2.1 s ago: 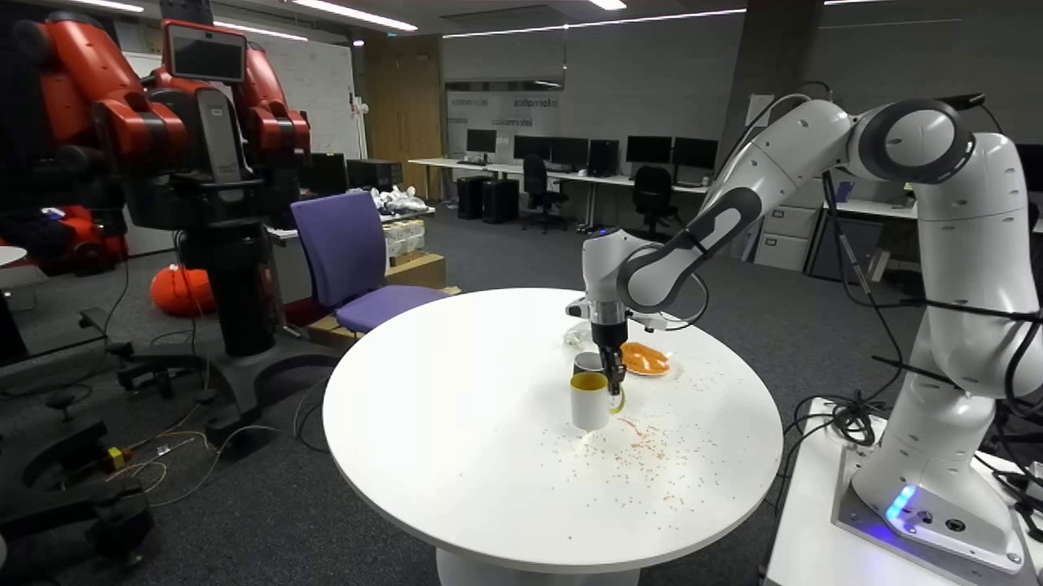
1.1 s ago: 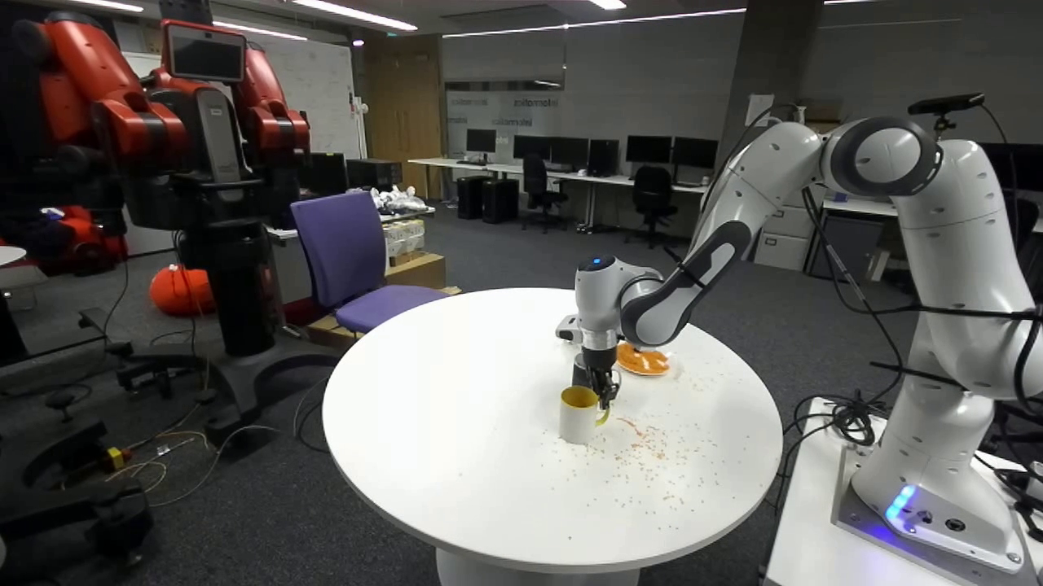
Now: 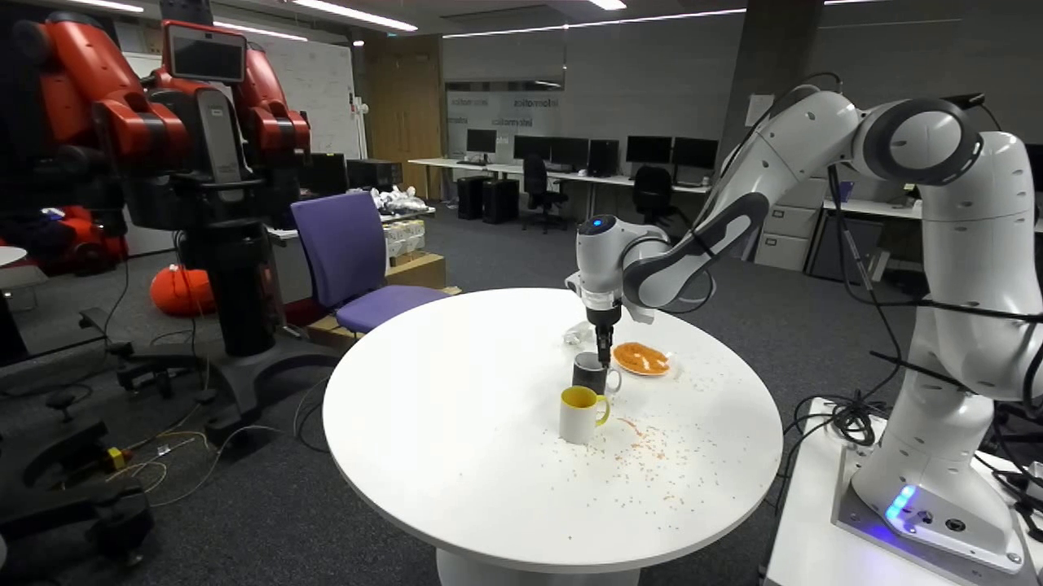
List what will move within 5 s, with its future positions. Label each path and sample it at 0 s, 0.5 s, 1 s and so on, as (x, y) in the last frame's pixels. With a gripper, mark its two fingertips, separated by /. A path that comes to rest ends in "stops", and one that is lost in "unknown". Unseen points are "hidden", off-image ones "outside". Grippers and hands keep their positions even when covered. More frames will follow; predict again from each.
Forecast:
metal spoon: (587, 366) (587, 366) (587, 366) (587, 366) (587, 366) (587, 366) (587, 366) (590, 367) (589, 356) (588, 337) (606, 334)
gripper: (606, 339)/(605, 366) (612, 340)/(596, 363) (597, 352)/(569, 368) (585, 354)/(554, 365) (580, 360)/(548, 370) (598, 355)/(565, 366) (594, 359)/(576, 365) (587, 363)/(587, 363) (587, 350)/(586, 351) (583, 322)/(582, 323) (599, 321)/(598, 321)

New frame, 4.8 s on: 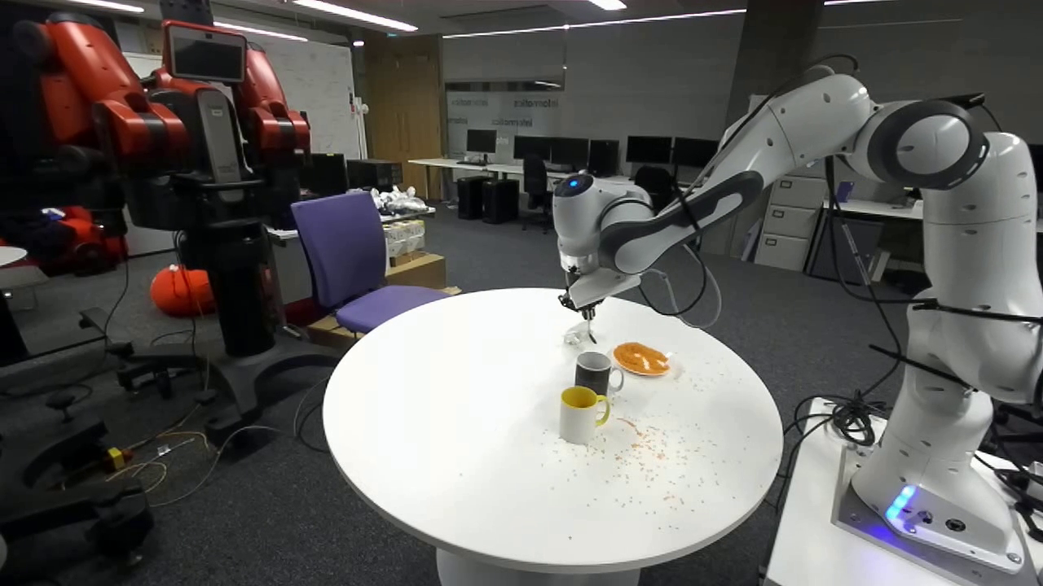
metal spoon: (590, 329) (630, 343) (655, 346) hidden hidden hidden hidden hidden hidden hidden hidden
gripper: (588, 317)/(587, 317) (629, 333)/(628, 334) (665, 336)/(665, 336) (666, 329)/(666, 330) (656, 339)/(656, 340) (646, 358)/(646, 359) (649, 362)/(650, 363) (652, 357)/(652, 358) (652, 352)/(651, 358) (649, 345)/(647, 369) (645, 352)/(640, 382)

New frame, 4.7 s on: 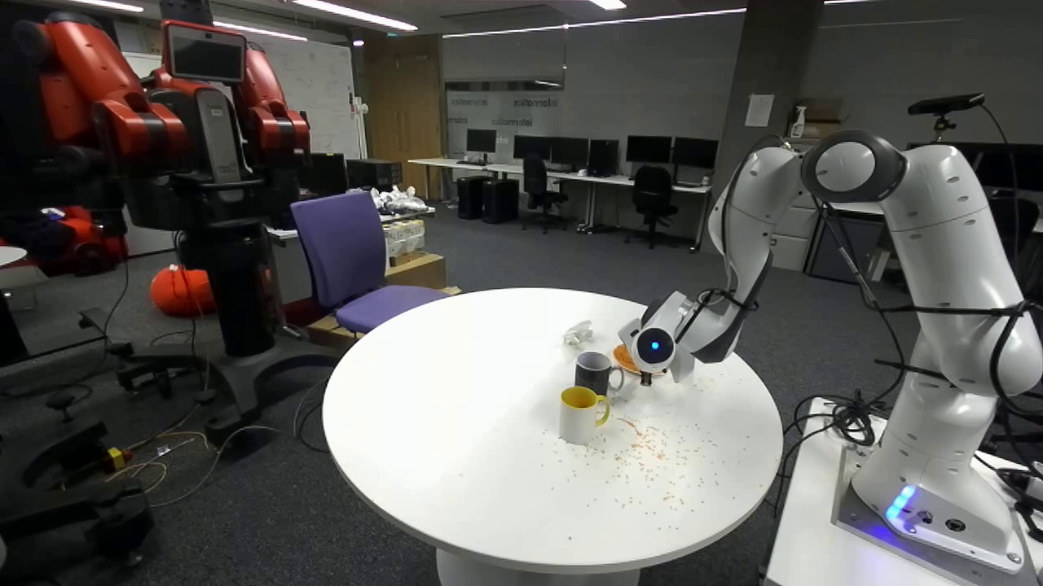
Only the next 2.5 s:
gripper: (646, 346)/(644, 374) (641, 357)/(636, 388) (630, 361)/(626, 389) (615, 356)/(607, 375) (593, 311)/(581, 318) (625, 295)/(618, 300)

